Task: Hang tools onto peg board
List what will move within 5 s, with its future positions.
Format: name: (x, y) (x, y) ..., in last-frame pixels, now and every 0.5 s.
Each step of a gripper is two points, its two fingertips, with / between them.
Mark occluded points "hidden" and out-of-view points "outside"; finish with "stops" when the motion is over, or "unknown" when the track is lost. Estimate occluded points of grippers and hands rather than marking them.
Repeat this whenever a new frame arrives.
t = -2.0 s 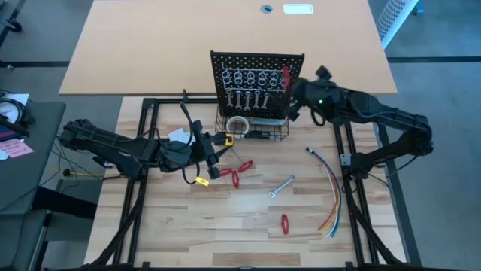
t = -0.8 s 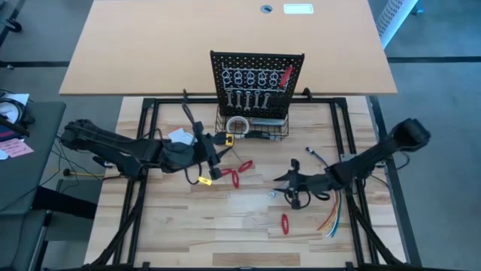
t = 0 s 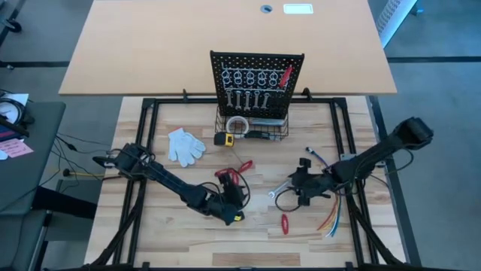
robot's left gripper: (246, 187)/(248, 193) (252, 185)/(254, 191) (261, 192)/(263, 198) (266, 190)/(269, 197) (269, 192)/(271, 199) (269, 189)/(272, 196) (268, 194)/(271, 200) (273, 197)/(276, 203) (274, 202)/(276, 209) (272, 200)/(275, 207) (268, 191)/(271, 199)
robot's right gripper: (287, 187)/(288, 177) (288, 188)/(288, 179) (285, 188)/(286, 180) (285, 188)/(286, 180) (286, 186)/(286, 178) (286, 186)/(286, 178) (285, 187)/(285, 178) (282, 186)/(282, 178) (286, 177)/(286, 173) (283, 179)/(283, 178) (283, 182)/(283, 181)

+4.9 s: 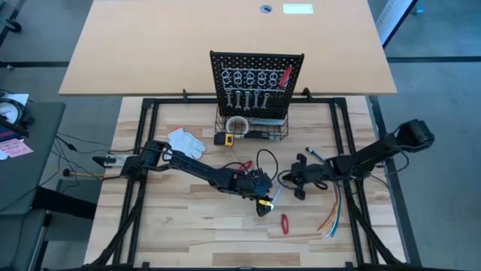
silver wrench: (277, 195) (279, 196) (279, 196) (279, 196) (274, 196) (274, 196) (274, 196) (274, 196) (274, 196) hidden (240, 174)
robot's left gripper: (269, 192)/(272, 199) (268, 189)/(271, 197) (267, 190)/(273, 198) (270, 198)/(276, 204) (267, 197)/(271, 205) (264, 188)/(270, 199) (272, 184)/(278, 194) (260, 183)/(267, 193) (257, 191)/(259, 195) (252, 189)/(252, 190) (237, 174)/(237, 175)
robot's right gripper: (282, 179)/(282, 179) (282, 182)/(282, 181) (282, 182)/(282, 182) (279, 182)/(279, 182) (276, 182)/(276, 181) (275, 181)/(275, 180) (275, 179)/(275, 179) (276, 179)/(276, 178) (275, 180)/(275, 179) (279, 178)/(280, 175) (279, 175)/(282, 169)

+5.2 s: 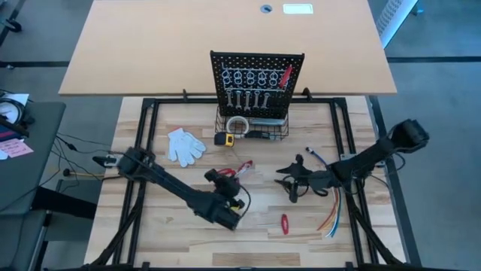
silver wrench: (240, 174) (248, 194) (255, 209) (254, 203) (254, 200) (255, 202) (258, 202) (260, 199) (260, 201) (261, 201) (260, 194)
robot's left gripper: (235, 176)/(236, 177) (254, 202)/(254, 203) (254, 212)/(254, 214) (255, 208)/(255, 210) (251, 191)/(252, 196) (251, 197)/(252, 203) (258, 203)/(258, 214) (263, 203)/(263, 213) (257, 200)/(258, 207) (262, 199)/(263, 207) (260, 197)/(260, 197)
robot's right gripper: (274, 181)/(276, 172) (264, 201)/(263, 189) (257, 220)/(254, 207) (256, 216)/(256, 215) (260, 200)/(260, 199) (260, 199)/(260, 198) (266, 196)/(266, 195) (264, 196)/(264, 195) (266, 202)/(266, 201) (265, 203)/(265, 202) (268, 199)/(268, 194)

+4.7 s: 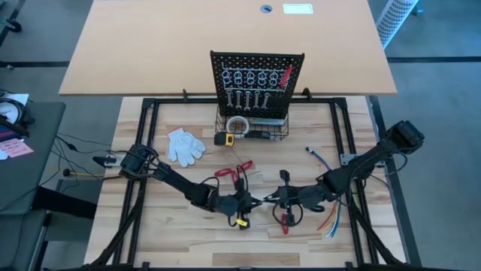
silver wrench: (262, 199) (259, 190) (256, 198) (255, 200) (264, 168) (273, 125) (280, 111) (279, 108) (275, 106) (275, 103) (274, 99)
robot's right gripper: (265, 202)/(265, 201) (270, 200)/(270, 190) (258, 207)/(257, 195) (253, 204)/(253, 202) (262, 178)/(262, 178) (270, 129)/(271, 129) (278, 122)/(278, 122) (277, 120)/(277, 120) (273, 116)/(273, 116) (275, 113)/(276, 112) (280, 115)/(282, 111)

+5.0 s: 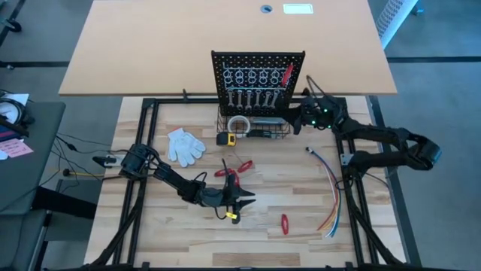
red T-handle hex key: (282, 224) (282, 224) (282, 224) (282, 224) (281, 223) (275, 220) (259, 216) (251, 215) (251, 210) (253, 202) (254, 196)
robot's left gripper: (255, 196)/(256, 201) (255, 197)/(256, 202) (258, 204)/(259, 209) (259, 203)/(259, 208) (258, 203)/(258, 208) (258, 203)/(258, 208) (257, 201)/(258, 207) (254, 203)/(254, 208) (249, 209)/(249, 214) (243, 186)/(245, 190) (243, 189)/(245, 193)
robot's right gripper: (280, 115)/(282, 111) (280, 133)/(281, 126) (301, 220)/(294, 211) (298, 236)/(293, 229) (280, 207)/(279, 203) (290, 235)/(288, 231) (278, 207)/(277, 203) (263, 205)/(260, 197) (267, 198)/(265, 191) (279, 222)/(275, 215) (257, 202)/(253, 194)

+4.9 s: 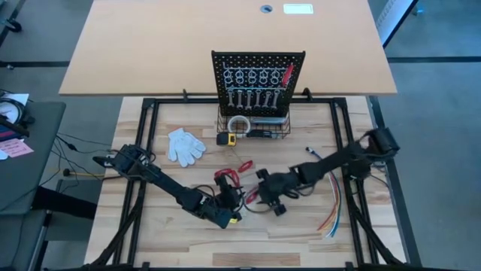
red T-handle hex key: (254, 196) (256, 192) (259, 188) (261, 184) (261, 182) (259, 172) (256, 161) (256, 161) (257, 162) (265, 174) (270, 181)
robot's left gripper: (243, 188)/(245, 193) (243, 188)/(245, 193) (240, 186)/(242, 191) (252, 194)/(253, 199) (260, 199)/(261, 207) (257, 196)/(259, 204) (242, 186)/(245, 193) stops
robot's right gripper: (257, 204)/(254, 197) (255, 200)/(251, 192) (256, 179)/(256, 175) (264, 180)/(265, 176) (264, 183)/(265, 180) (266, 178)/(266, 177) (257, 187)/(257, 184) (257, 164)/(259, 158) (253, 159)/(255, 154) (265, 181)/(265, 175) (277, 180)/(275, 169)

